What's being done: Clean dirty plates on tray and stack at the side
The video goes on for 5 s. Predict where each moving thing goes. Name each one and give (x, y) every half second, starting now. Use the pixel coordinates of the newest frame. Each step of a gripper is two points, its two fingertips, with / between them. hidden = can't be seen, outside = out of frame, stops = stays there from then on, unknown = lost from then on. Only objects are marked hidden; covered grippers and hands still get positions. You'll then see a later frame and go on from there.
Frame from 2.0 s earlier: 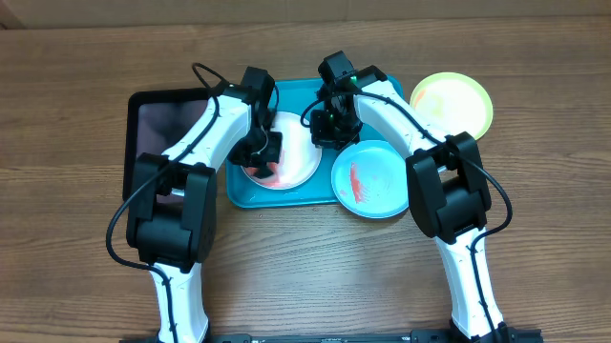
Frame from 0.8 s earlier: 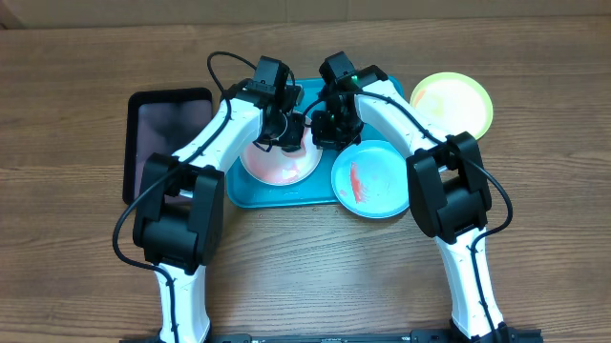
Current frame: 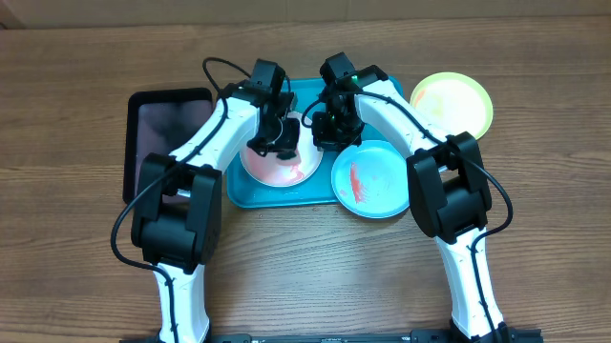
pale pink plate: (282, 149) (282, 153) (282, 151) (287, 140) (314, 104) (325, 90) (333, 70) (334, 80) (334, 89) (396, 80) (457, 74)
pink and green sponge: (286, 155) (259, 170) (284, 150) (261, 127) (231, 106) (229, 106) (229, 106) (229, 106) (229, 107) (233, 107) (238, 108)
robot's left gripper: (287, 144)/(287, 144) (258, 165)/(258, 165) (283, 137)/(283, 137) (260, 105)/(261, 105) (228, 95)/(228, 95) (226, 95)/(226, 95) (226, 95)/(226, 95) (226, 95)/(226, 95) (226, 95)/(226, 95) (228, 95)/(228, 95) (234, 96)/(235, 95)
robot's right gripper: (323, 149)/(323, 149) (323, 150)/(323, 150) (323, 151)/(323, 151) (326, 145)/(326, 145) (372, 94)/(372, 94) (360, 92)/(360, 92) (370, 80)/(370, 80) (368, 80)/(368, 80) (373, 85)/(373, 85) (432, 80)/(432, 80) (493, 99)/(493, 99)

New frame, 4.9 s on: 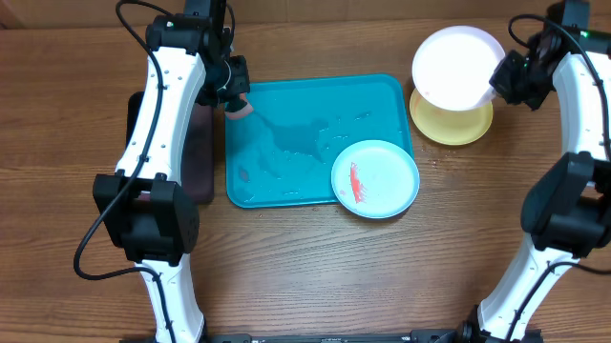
pale pink plate: (458, 69) (453, 97) (451, 107) stops
light blue plate: (375, 179) (375, 179) (375, 179) (375, 179) (375, 179) (375, 179) (374, 180) (341, 156) (317, 141) (312, 144) (307, 148)
pink and green sponge: (238, 108) (238, 108) (238, 108) (238, 108) (238, 108) (238, 108) (238, 108) (243, 109) (252, 115) (261, 123) (269, 131)
robot's left gripper: (234, 96)/(234, 96) (234, 96)/(235, 95) (234, 96)/(234, 95) (234, 96)/(234, 96) (234, 96)/(234, 96) (234, 96)/(234, 96) (234, 96)/(234, 96) (236, 96)/(237, 96) (253, 99)/(253, 99) (252, 109)/(253, 109) (267, 120)/(267, 120)
robot's right gripper: (495, 93)/(495, 93) (487, 122)/(487, 122) (474, 130)/(496, 144) (425, 143)/(442, 148) (417, 175)/(434, 179) (410, 183)/(423, 184) (416, 192)/(416, 192) (386, 150)/(386, 150) (347, 159)/(348, 159) (336, 149)/(352, 152) (348, 148)/(348, 148)

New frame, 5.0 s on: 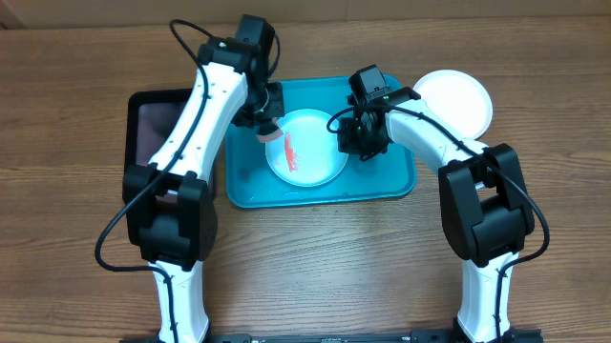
light blue plate: (307, 148) (307, 148) (307, 148) (305, 150) (300, 154) (295, 157) (290, 163) stops
pink and green sponge: (269, 131) (280, 146) (291, 160) (298, 168) (297, 165) (297, 162) (273, 174) (299, 163) (302, 167) (298, 169) (278, 168)
robot's left gripper: (267, 120)/(267, 120) (281, 133)/(281, 133) (293, 162)/(293, 162) (293, 146)/(294, 146) (285, 166)/(285, 166) (297, 152)/(297, 152) (271, 168)/(272, 168) (297, 151)/(297, 151) (268, 166)/(269, 166) (303, 154)/(304, 154) (270, 169)/(270, 169)
robot's right gripper: (348, 148)/(348, 148) (347, 148)/(347, 148) (348, 151)/(348, 151) (348, 152)/(348, 152) (346, 156)/(346, 156) (335, 164)/(335, 164) (332, 167)/(332, 167) stops

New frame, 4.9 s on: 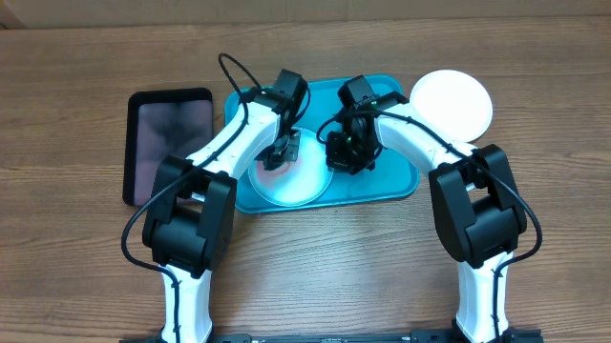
light blue plate: (291, 167) (292, 166) (292, 166) (292, 166) (292, 166) (293, 167) (294, 164) (292, 163) (290, 169) (291, 169) (299, 153)
pink and green sponge: (273, 165) (297, 181) (280, 172) (292, 171) (301, 172) (289, 176) (297, 172) (295, 161) (287, 168) (285, 160) (267, 140)
robot's left gripper: (271, 160)/(271, 160) (299, 172)/(299, 172) (265, 155)/(265, 155) (304, 169)/(304, 169) (285, 162)/(285, 162) (263, 175)/(264, 175) (304, 167)/(304, 167) (298, 146)/(298, 146) (281, 164)/(281, 164) (293, 157)/(293, 157) (258, 122)/(259, 122)

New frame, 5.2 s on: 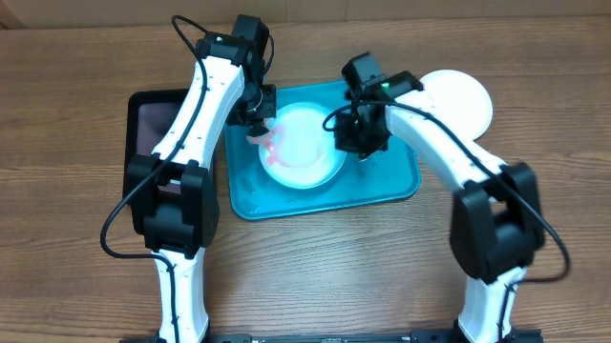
light blue plate: (303, 146) (368, 119) (381, 107) (369, 111) (356, 116) (356, 118) (406, 107) (455, 96) (451, 106) stops
pink and green sponge: (259, 132) (257, 132) (257, 132) (257, 132) (257, 132) (257, 132) (257, 132) (257, 132) (257, 132) (230, 128) (182, 136)
robot's left gripper: (258, 123)/(258, 123) (256, 122)/(256, 122) (256, 122)/(256, 122) (256, 122)/(256, 122) (256, 122)/(256, 122) (256, 121)/(256, 121) (256, 121)/(256, 121) (256, 121)/(256, 121) (256, 121)/(256, 121) (225, 115)/(226, 115) (162, 120)/(163, 120)
robot's right gripper: (349, 147)/(349, 147) (415, 124)/(415, 124) (420, 122)/(420, 122) (418, 116)/(418, 116) (417, 122)/(417, 122) (394, 128)/(394, 128) (486, 98)/(486, 98) (489, 120)/(489, 120) (471, 118)/(499, 143) (478, 91)/(512, 122) (465, 82)/(501, 111)

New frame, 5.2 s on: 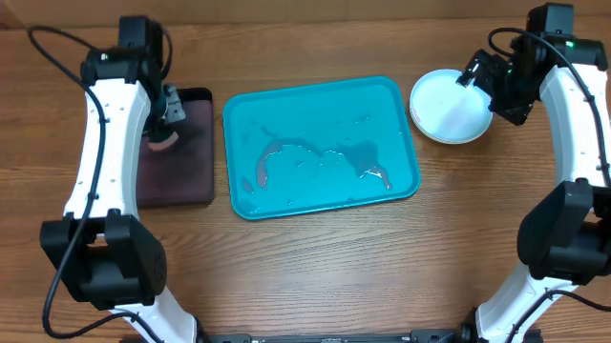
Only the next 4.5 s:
pink and green sponge: (162, 139) (185, 175) (185, 171) (184, 167) stops
robot's left gripper: (159, 128)/(159, 128) (171, 157)/(183, 155) (161, 149)/(183, 145) (172, 109)/(226, 108) (192, 108)/(246, 110) stops
robot's right gripper: (457, 83)/(495, 109) (441, 97)/(482, 117) (433, 99)/(472, 120) (451, 81)/(494, 104) (489, 106)/(544, 128) (492, 111)/(548, 132) (472, 119)/(530, 121) (429, 191)/(477, 185) (428, 199)/(475, 193) (431, 195)/(479, 190)

